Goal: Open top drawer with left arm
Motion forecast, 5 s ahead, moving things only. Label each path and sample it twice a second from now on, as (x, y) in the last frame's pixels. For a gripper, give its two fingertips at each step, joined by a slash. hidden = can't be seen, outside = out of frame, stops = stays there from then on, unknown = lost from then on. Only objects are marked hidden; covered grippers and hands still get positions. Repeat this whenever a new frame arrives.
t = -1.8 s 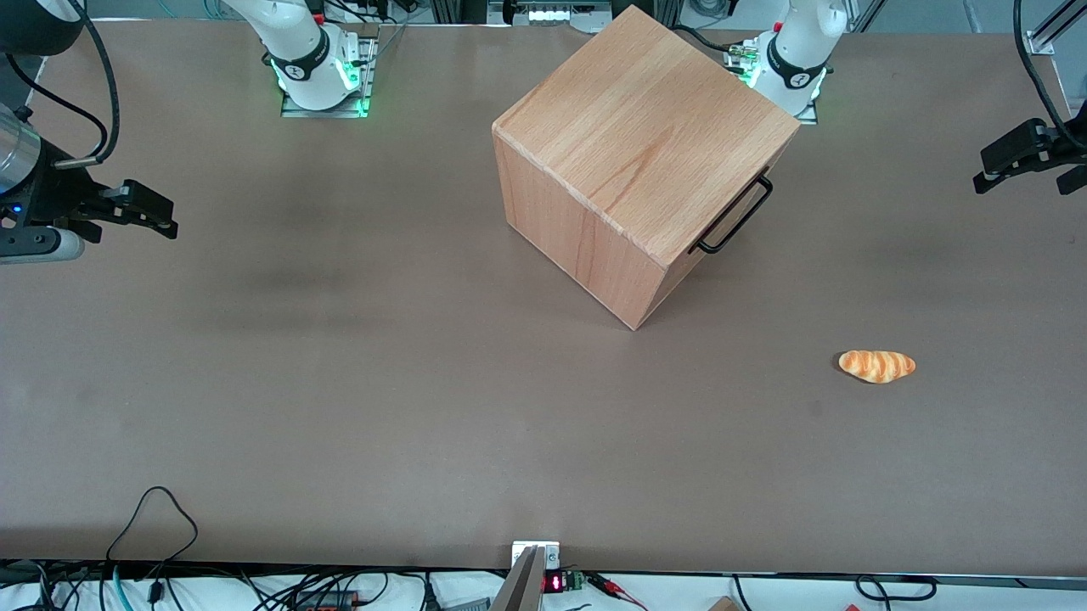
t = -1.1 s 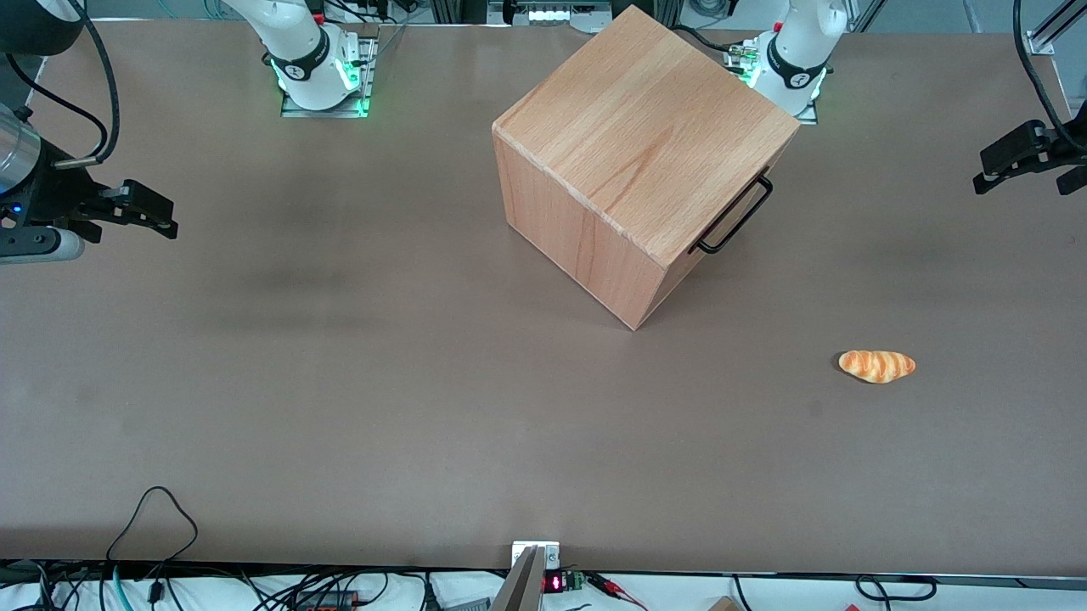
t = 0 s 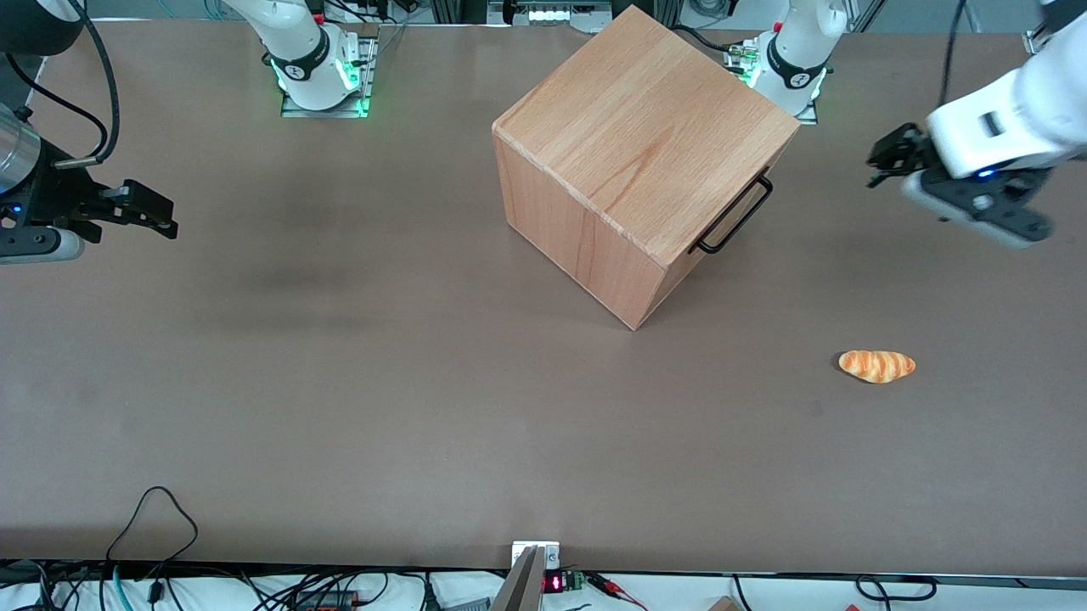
wooden top drawer with black handle: (657, 161) (657, 161) (657, 161) (657, 161) (657, 161) (657, 161) (657, 161) (657, 161) (657, 161) (662, 164) (678, 177)
gripper: (875, 183)/(941, 213) (817, 203)/(868, 243) (767, 231)/(806, 270) (753, 228)/(789, 266) (738, 219)/(770, 259) (738, 217)/(767, 259) (735, 218)/(763, 259) (731, 223)/(758, 263) (728, 223)/(755, 263) (730, 226)/(757, 266) (745, 241)/(774, 281)

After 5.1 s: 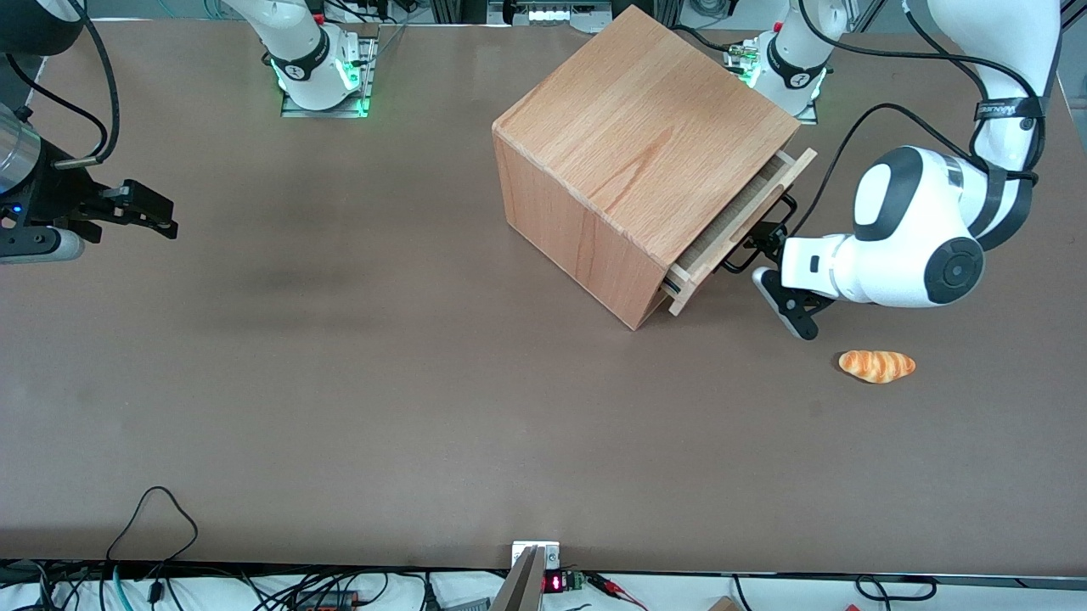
wooden top drawer with black handle: (681, 180) (703, 198) (723, 215) (742, 228) (754, 238) stops
gripper: (748, 244)/(778, 283) (772, 263)/(802, 300) (791, 280)/(822, 316) (810, 293)/(841, 329) (823, 302)/(854, 337) (827, 304)/(858, 339) (831, 296)/(861, 331) (834, 291)/(864, 327) (839, 288)/(869, 325) (856, 290)/(887, 329) (892, 297)/(932, 332)

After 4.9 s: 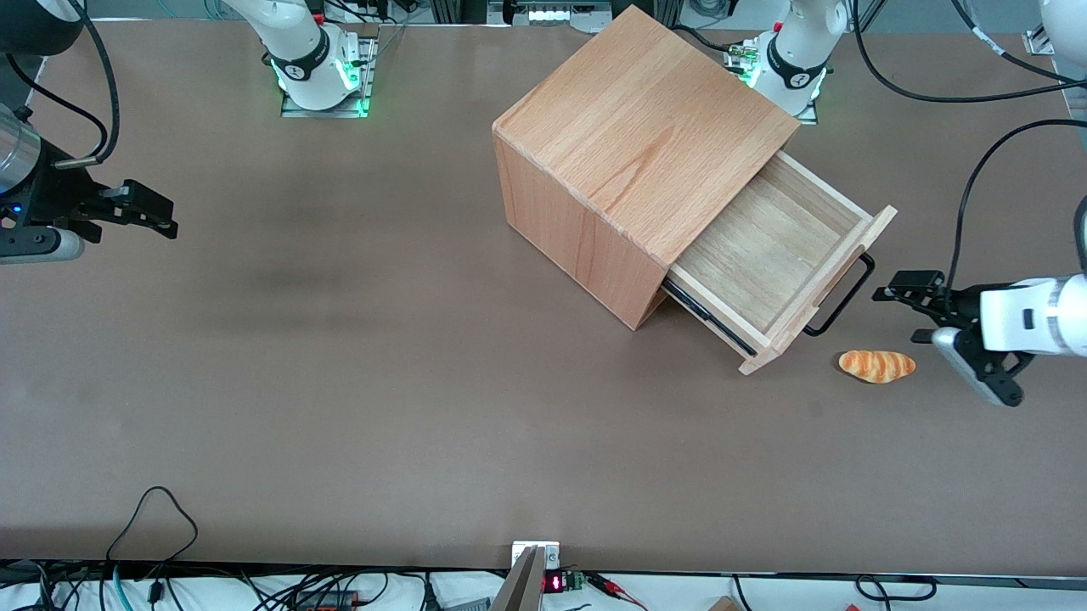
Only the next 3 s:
gripper: (879, 295)/(915, 333) (947, 295)/(1002, 325) (993, 295)/(1065, 318) (983, 289)/(1059, 301) (954, 250)/(1030, 259) (948, 224)/(1022, 231) (945, 214)/(1017, 222)

